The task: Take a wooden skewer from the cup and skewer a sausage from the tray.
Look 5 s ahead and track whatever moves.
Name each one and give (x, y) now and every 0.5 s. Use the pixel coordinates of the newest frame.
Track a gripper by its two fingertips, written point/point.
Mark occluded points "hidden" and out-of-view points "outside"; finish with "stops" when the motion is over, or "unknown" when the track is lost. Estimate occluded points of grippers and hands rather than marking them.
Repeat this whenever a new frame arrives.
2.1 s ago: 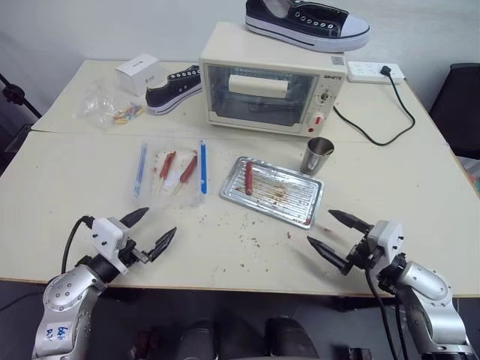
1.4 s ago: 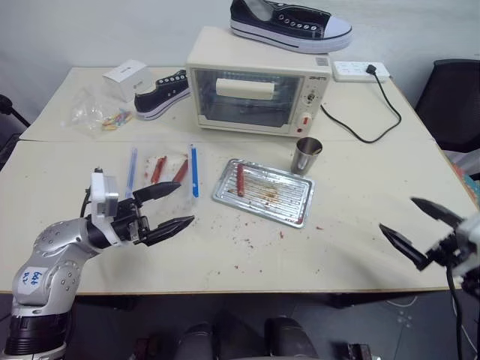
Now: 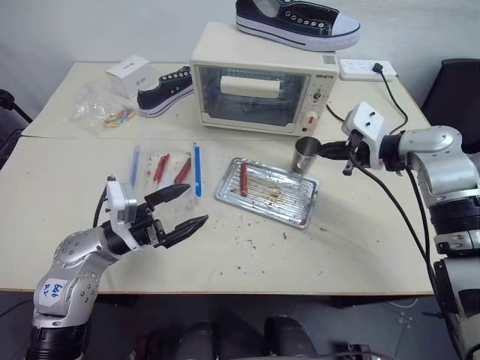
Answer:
wooden skewer: (307, 157) (310, 148) (303, 151) (282, 171) (261, 194) (257, 195) (227, 183) (183, 165) (162, 156) (159, 158) (157, 158)
steel cup: (305, 155) (300, 156) (299, 156) (298, 155) (300, 155) (300, 155) (302, 156) (304, 157) (301, 156) (297, 155) (294, 155)
left gripper: (191, 185)/(209, 216) (189, 182)/(208, 212) (198, 177)/(214, 207) (218, 180)/(229, 205) (241, 187)/(246, 205) (249, 192)/(251, 199) (220, 183)/(222, 187) (176, 167)/(179, 171) (156, 160)/(159, 163) (153, 163)/(156, 166) (151, 163)/(154, 166)
right gripper: (316, 148)/(316, 152) (327, 136)/(327, 140) (329, 137)/(330, 142) (311, 157)/(312, 162) (287, 179)/(288, 183) (282, 179)/(282, 183) (316, 184)/(307, 197) (355, 190)/(333, 215) (314, 177)/(292, 201) (253, 166)/(235, 188) (246, 170)/(234, 184)

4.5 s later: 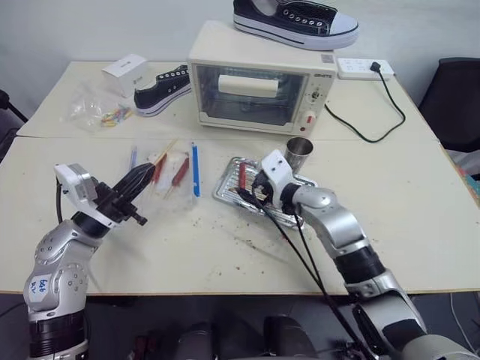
wooden skewer: (159, 158) (157, 158) (156, 158) (160, 157) (168, 179) (192, 202) (217, 224) (220, 226) (223, 227) (226, 232) (225, 232)
red sausage: (242, 178) (241, 178) (240, 178) (243, 179) (252, 193) (270, 209) (289, 225) (286, 227) (283, 229) (283, 235) (285, 234)
left gripper: (153, 163)/(156, 166) (151, 163)/(154, 166) (151, 163)/(154, 166) (155, 161)/(157, 165) (165, 178)/(167, 182) (184, 200)/(185, 204) (203, 221)/(203, 226) (205, 222)/(205, 228) (209, 223)/(208, 229) (210, 228)/(210, 233) (210, 229)/(210, 234)
right gripper: (253, 166)/(235, 188) (246, 170)/(234, 184) (242, 174)/(235, 181) (244, 175)/(238, 183) (255, 188)/(250, 200) (270, 204)/(267, 217) (284, 220)/(285, 234) (282, 222)/(282, 235) (279, 223)/(278, 237) (277, 229)/(277, 243) (279, 228)/(279, 242)

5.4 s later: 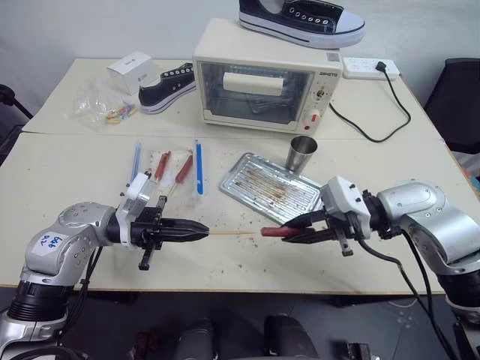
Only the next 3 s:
wooden skewer: (224, 232) (227, 231) (231, 229) (235, 230) (239, 231) (209, 208) (146, 155)
red sausage: (287, 232) (286, 231) (280, 230) (275, 230) (270, 229) (232, 200) (157, 137)
left gripper: (209, 229)/(209, 234) (212, 227)/(212, 232) (215, 227)/(215, 232) (219, 227)/(219, 232) (223, 228)/(223, 233) (197, 210)/(198, 214) (139, 164)/(143, 166)
right gripper: (281, 227)/(281, 240) (280, 226)/(281, 239) (274, 224)/(274, 238) (268, 218)/(270, 241) (263, 212)/(267, 244) (288, 192)/(285, 235) (334, 174)/(308, 211)

